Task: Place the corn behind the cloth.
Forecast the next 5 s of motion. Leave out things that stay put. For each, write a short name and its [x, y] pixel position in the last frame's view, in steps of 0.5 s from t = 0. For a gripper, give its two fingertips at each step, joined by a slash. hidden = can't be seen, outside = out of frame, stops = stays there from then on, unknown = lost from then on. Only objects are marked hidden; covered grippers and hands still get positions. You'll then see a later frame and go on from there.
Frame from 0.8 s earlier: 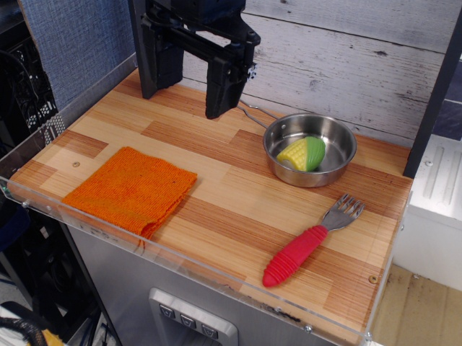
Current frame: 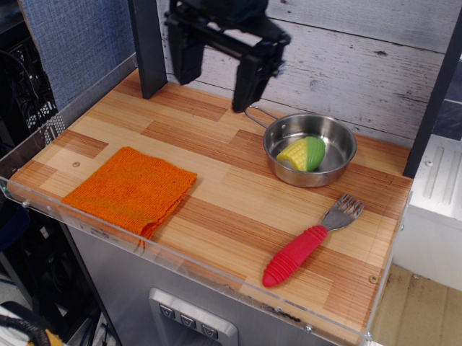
yellow and green toy corn: [302, 154] [302, 154] [302, 154] [301, 153] [298, 152] [294, 153] [290, 103] [232, 79] [174, 89] [164, 110] [155, 118]
black robot gripper: [187, 81]/[241, 109] [248, 108]/[293, 134] [280, 132]/[319, 157] [277, 140]/[315, 164] [280, 144]/[319, 167] [278, 150]/[313, 171] [274, 101]/[310, 123] [217, 79]/[253, 97] [159, 90]/[193, 105] [150, 111]/[182, 125] [142, 118]/[173, 133]

